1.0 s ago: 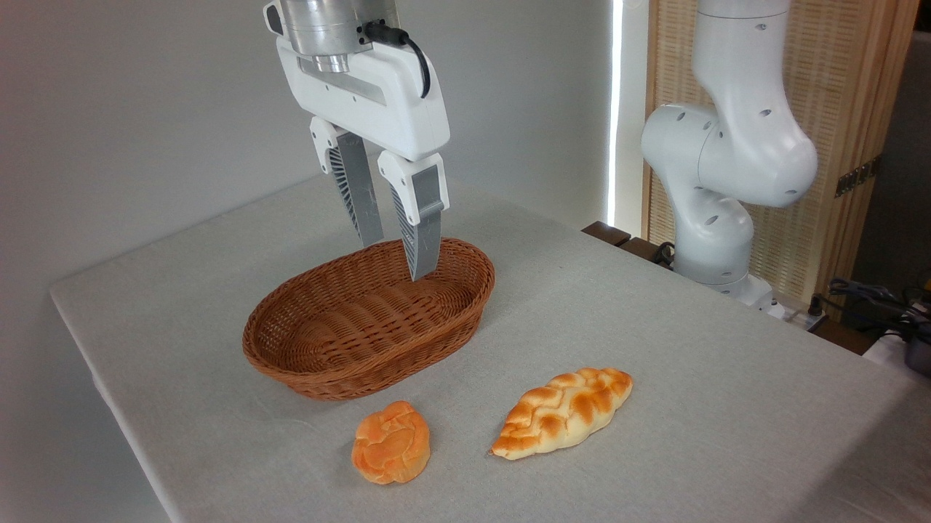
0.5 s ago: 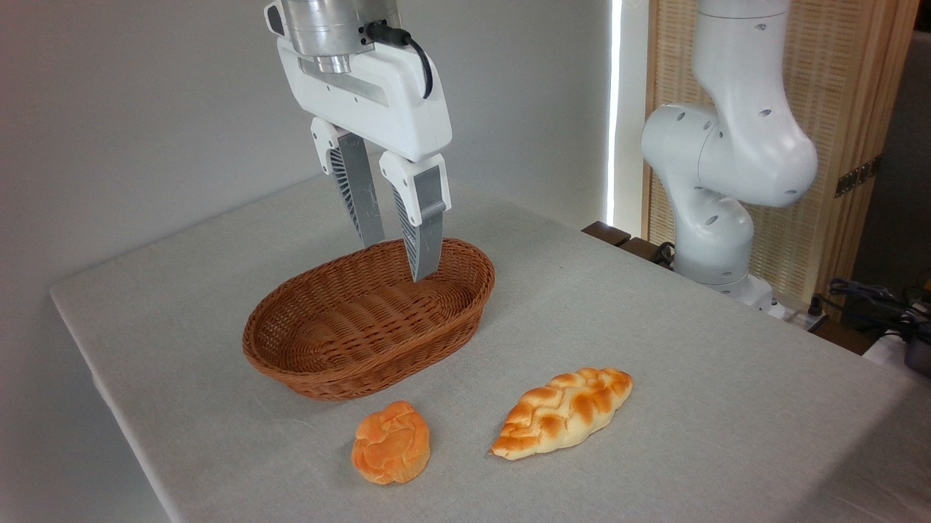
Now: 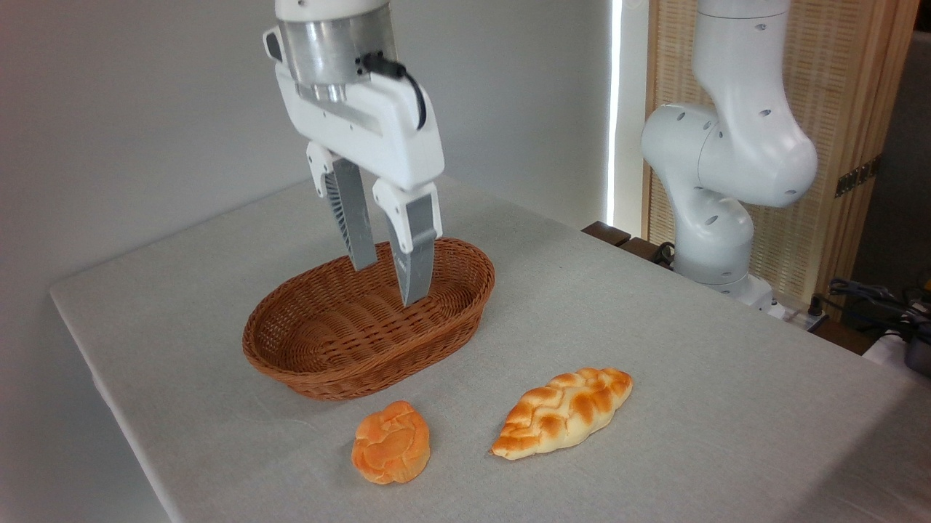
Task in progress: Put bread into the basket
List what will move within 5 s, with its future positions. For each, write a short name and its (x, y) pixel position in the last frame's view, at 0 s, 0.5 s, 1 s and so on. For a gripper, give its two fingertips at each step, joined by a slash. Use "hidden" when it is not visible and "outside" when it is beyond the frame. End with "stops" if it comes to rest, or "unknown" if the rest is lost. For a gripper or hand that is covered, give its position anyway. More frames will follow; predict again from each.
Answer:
round orange bread roll: (391, 443) (391, 443) (391, 443) (391, 443) (393, 447) (394, 450) (381, 352) (333, 299) (318, 321) (322, 335) (332, 338)
robot gripper: (365, 266)/(415, 301) (352, 343)/(393, 381) (367, 386)/(404, 424) (377, 415)/(412, 452) (384, 420)/(412, 450) (390, 424)/(412, 447) (374, 321)/(399, 341) (326, 276)/(348, 292) (309, 298)/(333, 317) (298, 304)/(333, 330) (325, 273)/(370, 305)

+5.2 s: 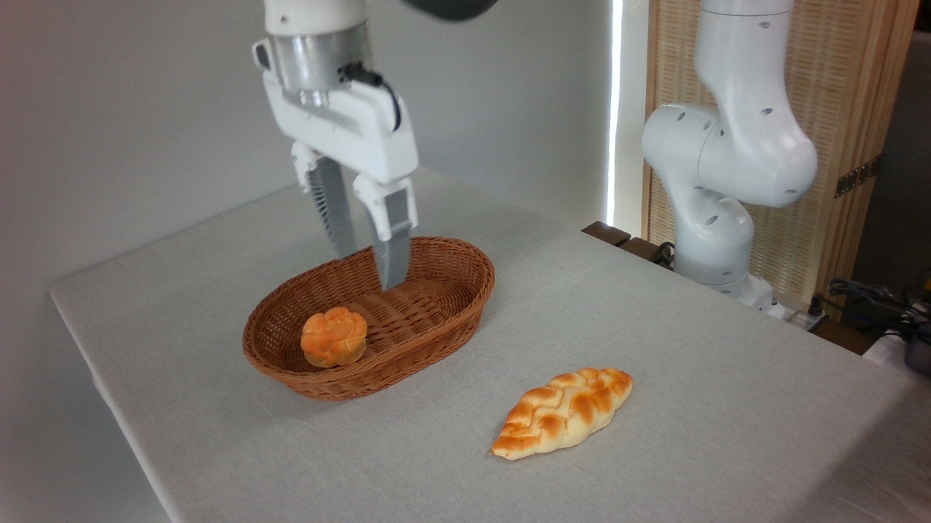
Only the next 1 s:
robot gripper: (345, 254)/(393, 286) (374, 225)/(425, 263) (365, 225)/(415, 259)

